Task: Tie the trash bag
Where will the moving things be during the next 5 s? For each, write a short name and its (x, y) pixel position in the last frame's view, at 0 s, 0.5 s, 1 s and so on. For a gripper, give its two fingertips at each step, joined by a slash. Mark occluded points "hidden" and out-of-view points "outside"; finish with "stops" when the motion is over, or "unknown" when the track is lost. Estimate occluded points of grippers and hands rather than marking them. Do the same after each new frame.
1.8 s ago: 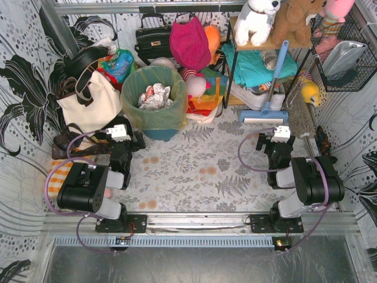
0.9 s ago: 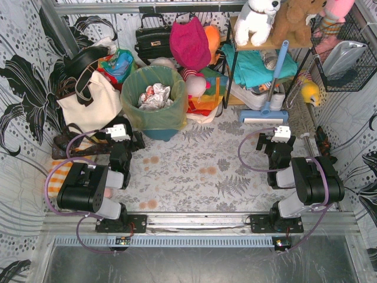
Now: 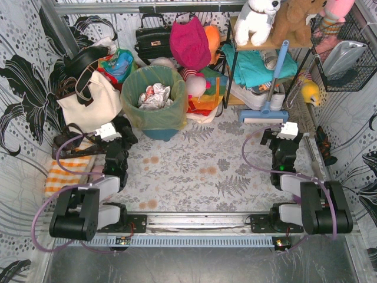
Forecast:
teal trash bin: (155, 103) (155, 103) (155, 103) (155, 103) (155, 103) (155, 103) (156, 103) (156, 103) (180, 121) (200, 137) (202, 152)
yellow trash bag with crumpled paper: (154, 98) (154, 98) (154, 98) (154, 98) (154, 98) (154, 98) (155, 98) (156, 98) (180, 118) (200, 136) (202, 151)
robot's left gripper: (110, 133)/(129, 127) (99, 125)/(116, 113) (107, 107)/(126, 96) (114, 99)/(134, 91) (119, 93)/(132, 88) (117, 94)/(130, 90) (123, 95)/(127, 94) (126, 95)/(126, 95) (141, 109)/(141, 109) (168, 133)/(168, 133) (170, 149)/(174, 150)
robot's right gripper: (268, 130)/(289, 133) (269, 116)/(290, 122) (246, 102)/(260, 107) (206, 88)/(220, 90) (187, 83)/(196, 84) (177, 80)/(184, 81) (178, 82)/(183, 83) (180, 84)/(182, 84) (198, 104)/(199, 104) (227, 128)/(228, 128) (232, 143)/(232, 143)

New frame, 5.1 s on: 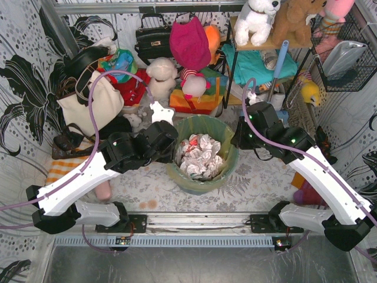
teal trash bin: (203, 154) (204, 151) (210, 149) (214, 148) (216, 149) (216, 149) (207, 140) (205, 139) stops
yellow trash bag with crumpled paper: (203, 153) (204, 148) (210, 146) (214, 146) (217, 146) (217, 146) (207, 137) (205, 135) stops
robot's left gripper: (168, 152)/(177, 154) (162, 151)/(176, 154) (174, 147)/(188, 150) (181, 144)/(189, 146) (178, 140)/(186, 141) (181, 136)/(184, 136) (172, 128)/(174, 128) (167, 125)/(176, 126) (161, 124)/(171, 124) (167, 124)/(173, 124) (169, 125)/(175, 125)
robot's right gripper: (231, 142)/(232, 142) (219, 126)/(228, 126) (233, 130)/(244, 131) (238, 137)/(247, 138) (248, 127)/(256, 128) (246, 141)/(250, 141) (234, 128)/(235, 128) (234, 112)/(247, 112) (254, 122)/(265, 124) (243, 151)/(249, 154) (232, 153)/(236, 156)

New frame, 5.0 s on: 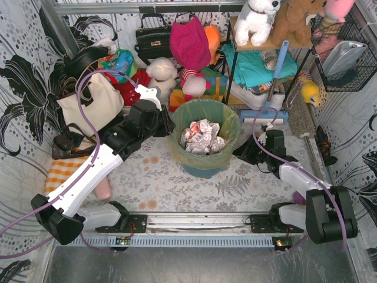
robot's left gripper: (169, 125)/(175, 125) (170, 124)/(175, 124) (170, 124)/(176, 125) (169, 124)/(176, 124) (157, 121)/(165, 120) (158, 122)/(167, 122) (157, 128)/(165, 127) (151, 145)/(158, 143) (167, 156)/(176, 153) (175, 155)/(181, 154) (178, 153)/(178, 153)
robot's right gripper: (233, 153)/(237, 155) (228, 154)/(232, 157) (228, 154)/(229, 155) (234, 156)/(234, 156) (249, 156)/(249, 156) (237, 155)/(244, 158) (234, 158)/(235, 159) (233, 157)/(233, 157) (230, 147)/(230, 147) stops

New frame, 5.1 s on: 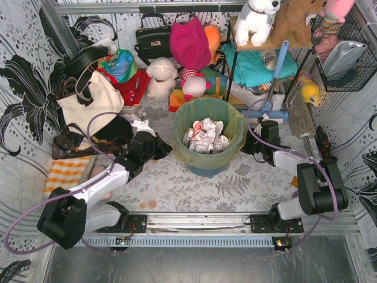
teal trash bin: (209, 137) (204, 135) (202, 136) (202, 136) (202, 136) (202, 136) (202, 136) (202, 136) (202, 136) (203, 142) (203, 144)
yellow trash bag with crumpled paper: (209, 134) (205, 132) (202, 133) (203, 133) (203, 133) (203, 133) (203, 133) (203, 133) (204, 133) (203, 139) (203, 140)
robot's left gripper: (172, 148)/(172, 148) (162, 152)/(162, 152) (160, 155)/(160, 155) (159, 153)/(169, 151) (165, 152)/(173, 150) (167, 153)/(172, 152) (167, 153)/(171, 152) (168, 153)/(170, 153) (168, 154)/(168, 154) (164, 150)/(164, 150) (162, 142)/(162, 142)
robot's right gripper: (232, 145)/(232, 145) (233, 144)/(233, 144) (234, 147)/(234, 147) (233, 147)/(233, 147) (233, 147)/(233, 147) (233, 148)/(233, 148) (231, 150)/(234, 152) (230, 149)/(231, 150) (234, 150)/(234, 150) (241, 145)/(241, 145) (242, 137)/(242, 137)

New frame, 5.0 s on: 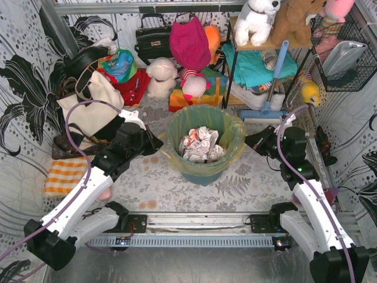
teal trash bin: (203, 144) (203, 145) (202, 144) (201, 139) (197, 142) (200, 142) (202, 139) (201, 140) (203, 142) (209, 138) (213, 134)
yellow trash bag with crumpled paper: (203, 140) (203, 134) (202, 134) (201, 129) (198, 135) (201, 132) (202, 128) (201, 130) (203, 132) (205, 129) (208, 124)
robot's left gripper: (162, 143)/(162, 143) (160, 131)/(160, 131) (162, 126)/(162, 126) (168, 121)/(168, 121) (167, 137)/(167, 137) (164, 127)/(164, 127) (170, 120)/(170, 120) (181, 127)/(181, 127) (187, 123)/(187, 123) (196, 109)/(196, 109) (201, 96)/(201, 96)
robot's right gripper: (242, 138)/(242, 138) (243, 127)/(243, 127) (240, 121)/(240, 121) (235, 116)/(235, 116) (237, 132)/(237, 132) (237, 120)/(237, 120) (234, 109)/(234, 109) (228, 125)/(228, 125) (217, 115)/(217, 115) (203, 109)/(203, 109) (204, 102)/(204, 102)

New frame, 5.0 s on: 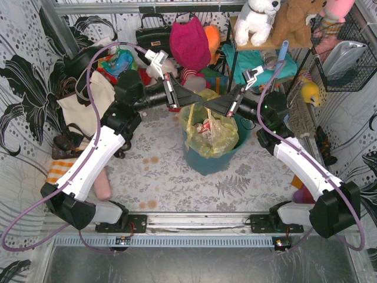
teal trash bin: (214, 134) (207, 131) (208, 127) (205, 131) stops
yellow trash bag with crumpled paper: (208, 124) (202, 121) (206, 114) (202, 121) (201, 124) (204, 124) (203, 126) (203, 127) (204, 119) stops
robot's left gripper: (201, 97)/(201, 97) (194, 90)/(194, 90) (185, 79)/(185, 79) (182, 109)/(182, 109) (186, 118)/(186, 118) (186, 109)/(186, 109) (186, 119)/(186, 119) (183, 133)/(183, 133) (185, 88)/(185, 88) (182, 82)/(183, 81) (181, 92)/(182, 91)
robot's right gripper: (203, 103)/(203, 103) (207, 98)/(207, 98) (216, 85)/(216, 85) (214, 115)/(214, 115) (214, 116)/(214, 116) (215, 104)/(215, 104) (213, 109)/(213, 109) (216, 121)/(216, 121) (219, 89)/(219, 89) (223, 91)/(228, 92) (215, 100)/(218, 100)

